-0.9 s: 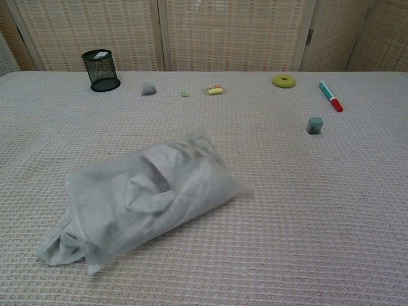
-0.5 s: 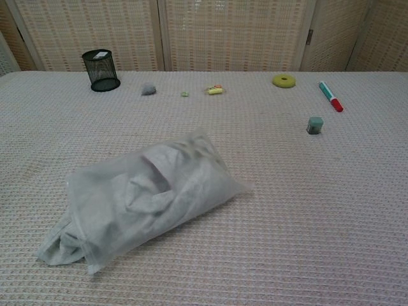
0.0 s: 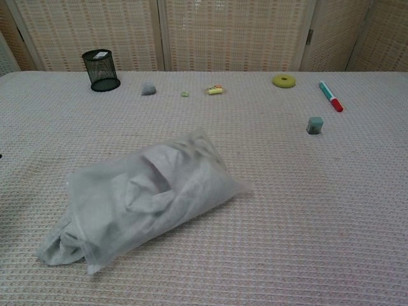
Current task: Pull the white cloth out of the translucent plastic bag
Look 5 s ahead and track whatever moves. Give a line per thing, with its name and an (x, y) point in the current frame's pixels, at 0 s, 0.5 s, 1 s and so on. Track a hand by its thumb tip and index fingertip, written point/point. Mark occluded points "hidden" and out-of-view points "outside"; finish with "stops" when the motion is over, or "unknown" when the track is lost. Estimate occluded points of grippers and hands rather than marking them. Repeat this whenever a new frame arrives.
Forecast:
left robot hand: outside (33, 265)/(33, 235) (45, 263)/(46, 235) (62, 252)/(57, 240) (55, 249)/(47, 243) (52, 240)/(42, 236) (48, 230)/(38, 224) (43, 222)/(32, 217) (37, 217)/(26, 211) (33, 213)/(22, 207) (28, 206)/(17, 201)
right robot hand: outside outside outside outside outside (342, 196)/(331, 173) (294, 192)/(290, 177) (262, 192)/(260, 180) (248, 191)/(245, 177) (239, 192)/(238, 180) (236, 190)/(242, 184)

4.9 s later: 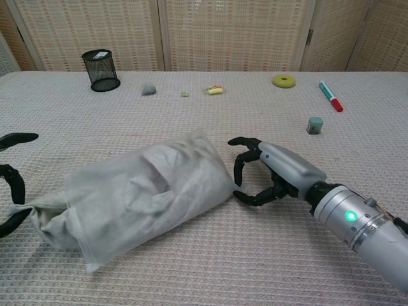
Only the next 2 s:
white cloth: (135, 196) (123, 195) (95, 194) (56, 194) (46, 194)
translucent plastic bag: (147, 194) (161, 189) (194, 174) (252, 156) (284, 156)
left robot hand: (31, 209)/(19, 204) (14, 195)/(8, 190) (4, 187)/(1, 182) outside outside
right robot hand: (234, 193)/(238, 185) (247, 181)/(254, 177) (276, 163)/(285, 160) (330, 145)/(341, 142) (365, 144)/(377, 140)

